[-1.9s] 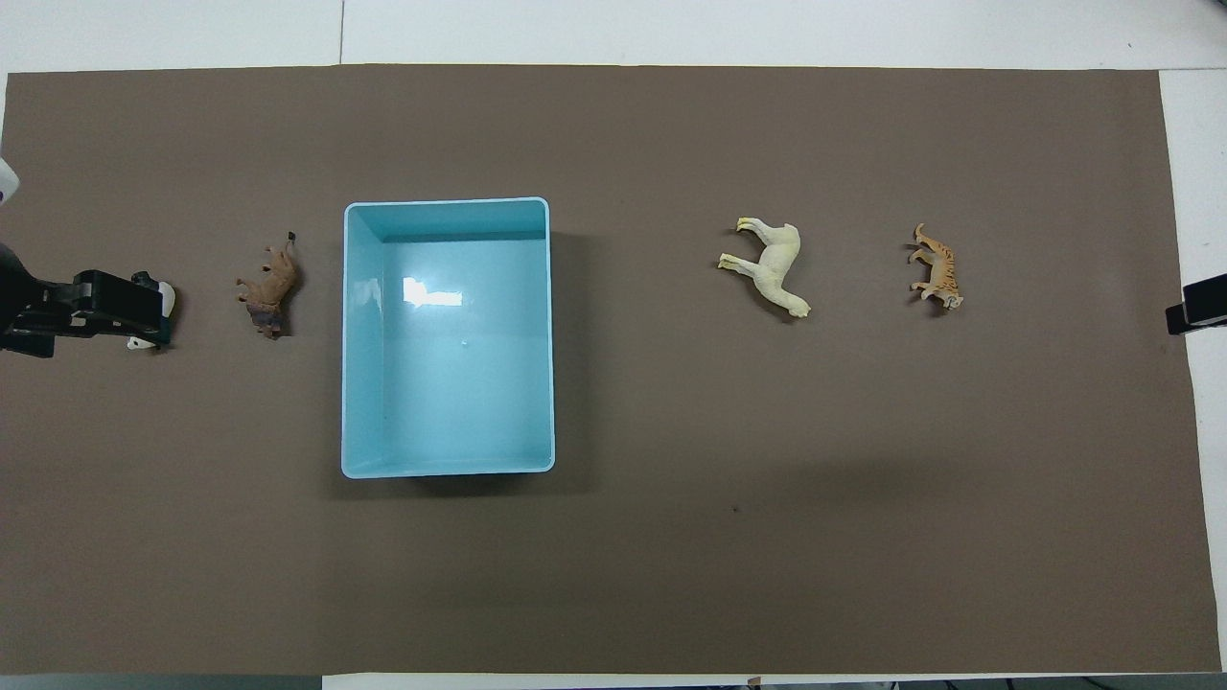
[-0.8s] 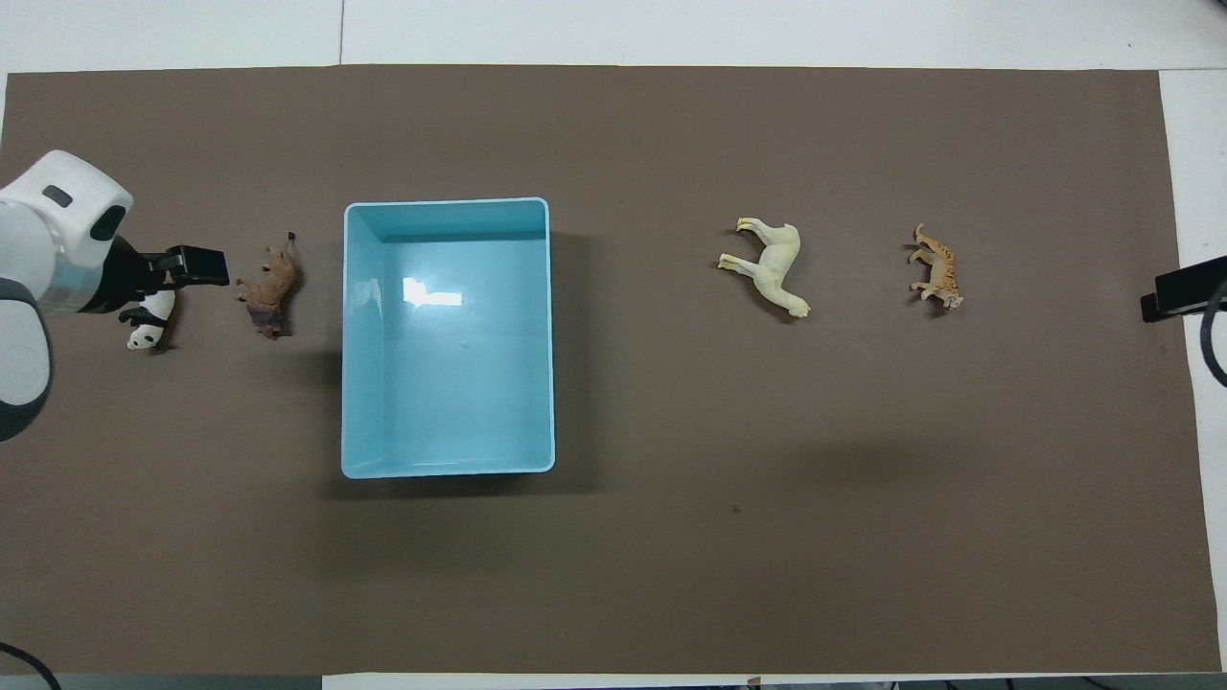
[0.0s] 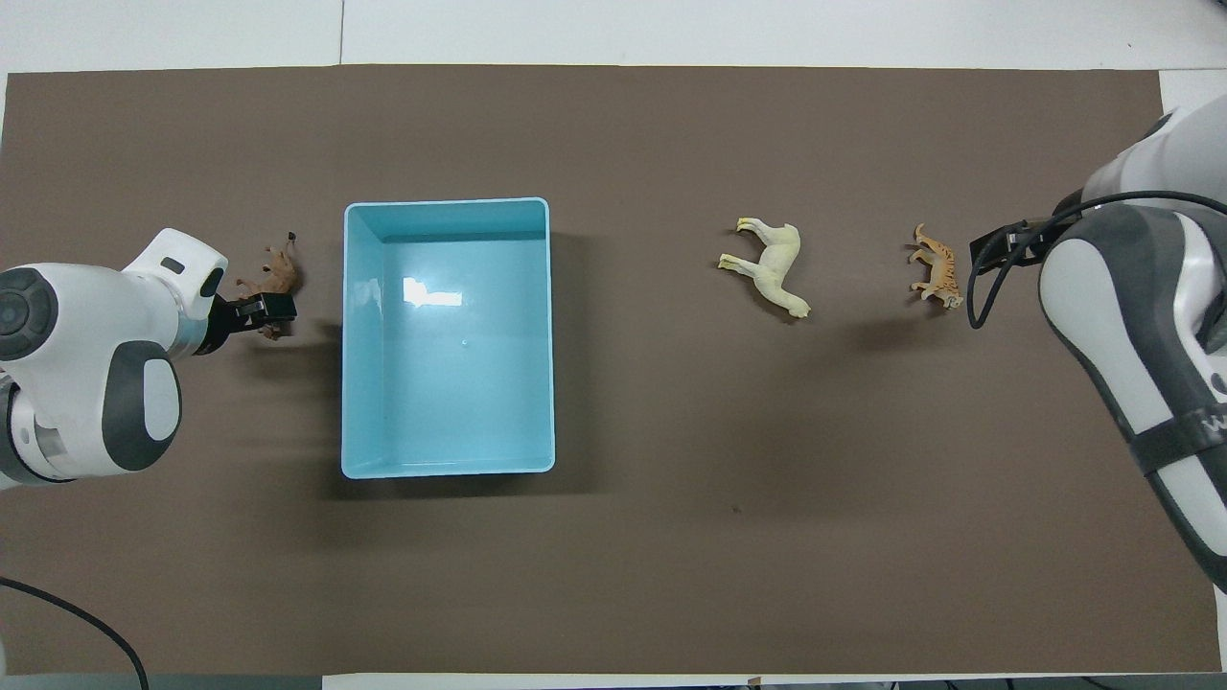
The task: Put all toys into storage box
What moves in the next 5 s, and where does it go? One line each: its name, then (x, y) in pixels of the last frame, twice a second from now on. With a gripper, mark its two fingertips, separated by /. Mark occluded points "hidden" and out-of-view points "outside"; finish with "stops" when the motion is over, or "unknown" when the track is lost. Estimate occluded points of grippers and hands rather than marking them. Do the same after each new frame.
brown toy lion: (272, 291) (278, 285) (294, 266) (369, 320) (429, 392) stops
toy panda: hidden hidden hidden hidden hidden (150, 316) (150, 316) (150, 316) (147, 316) (128, 279) (187, 262)
orange toy tiger: (938, 268) (938, 268) (938, 268) (938, 268) (939, 268) (941, 267) (943, 261) (850, 215) (716, 211) hidden hidden
robot's left gripper: (290, 312)/(226, 329) (277, 302)/(244, 309) (262, 268)/(229, 277) (374, 319)/(337, 329) (363, 321)/(284, 343) (159, 265)/(76, 273) (159, 266)/(83, 267) (182, 290)/(114, 289) (170, 287)/(134, 287) (154, 249)/(116, 251) (213, 226)/(173, 235)
robot's right gripper: (1031, 258)/(955, 264) (980, 250)/(911, 260) (968, 258)/(903, 271) (962, 271)/(906, 282) (955, 268)/(931, 273) (956, 267)/(933, 271) (968, 251)/(944, 256) (897, 210)/(868, 214) (648, 235)/(618, 237) (512, 306)/(484, 308) (490, 320)/(445, 322)

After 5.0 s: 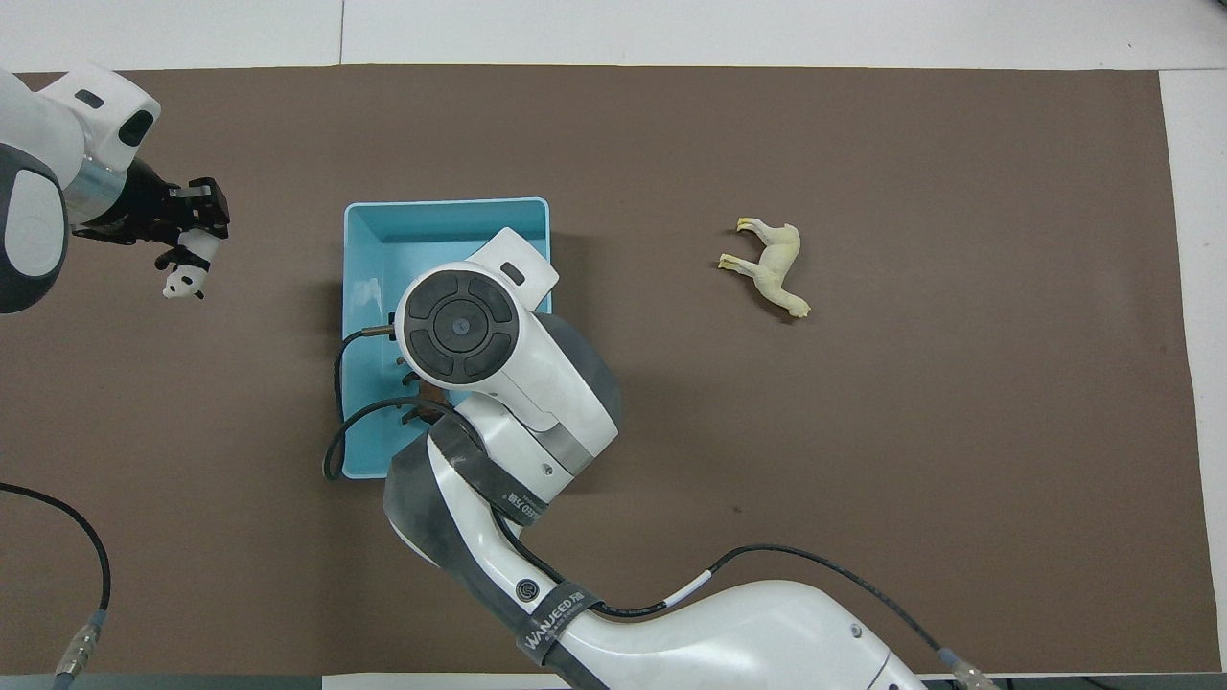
toy panda: (190, 261) (224, 269) (453, 333) (441, 333) (441, 333) (441, 333) (441, 333) (441, 333) (441, 333) (441, 333) hidden
orange toy tiger: hidden hidden (489, 339) (514, 339) (514, 339) (514, 339) (514, 339) (514, 339) (514, 339) (514, 339) hidden
cream toy llama: (771, 264) (771, 264) (771, 264) (771, 264) (771, 264) (775, 265) (786, 266) (782, 230) (641, 230) (517, 279) (445, 329)
robot's left gripper: (215, 227)/(175, 236) (295, 238)/(257, 255) (421, 264)/(368, 293) (322, 255)/(237, 295) (230, 317)/(127, 332) (175, 313)/(72, 327) (175, 312)/(73, 326) (185, 315)/(82, 327) (176, 314)/(73, 328) stops
robot's right gripper: (491, 321)/(443, 323) (558, 292)/(479, 283) (733, 200)/(658, 179) (799, 236)/(733, 210) (815, 269)/(753, 246) (813, 282)/(752, 261) (800, 271)/(772, 263) (799, 240)/(770, 233) (641, 231)/(606, 225) (483, 298)/(448, 295) (484, 330)/(418, 319)

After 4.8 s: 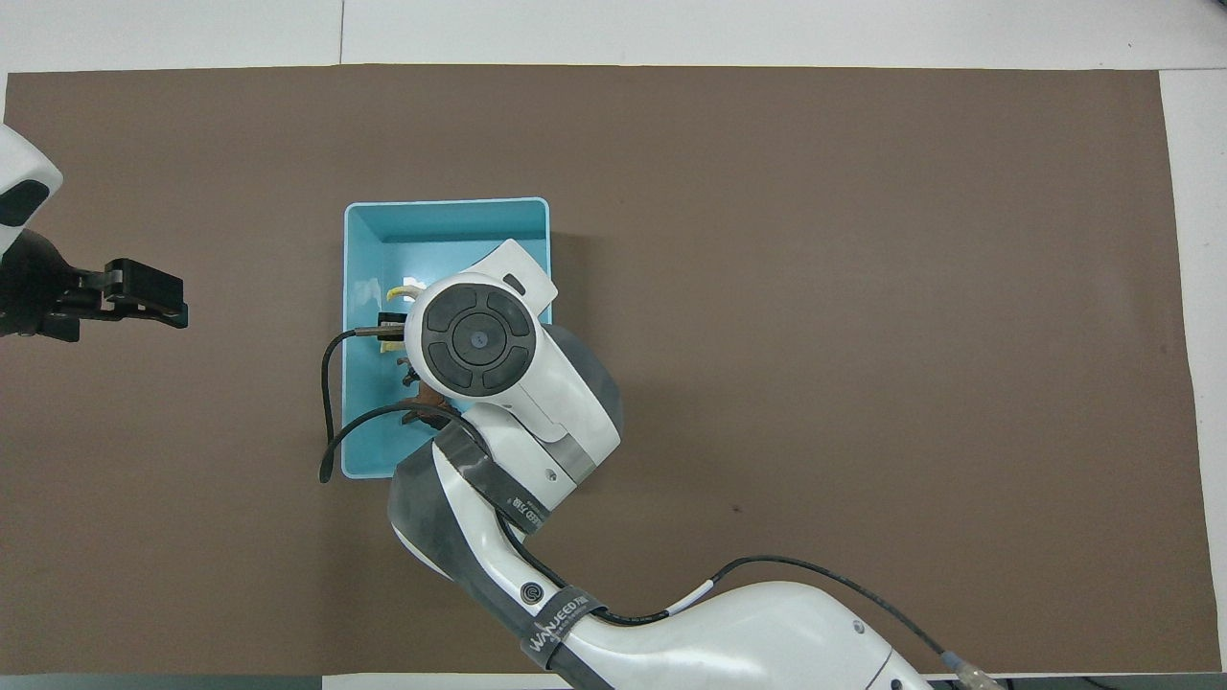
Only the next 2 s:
cream toy llama: (431, 335) (469, 317) (485, 312) stops
robot's right gripper: (472, 330)/(426, 326) (528, 285)/(447, 259) (900, 126)/(811, 108) (1055, 159)/(965, 153) (1199, 258)/(1105, 256)

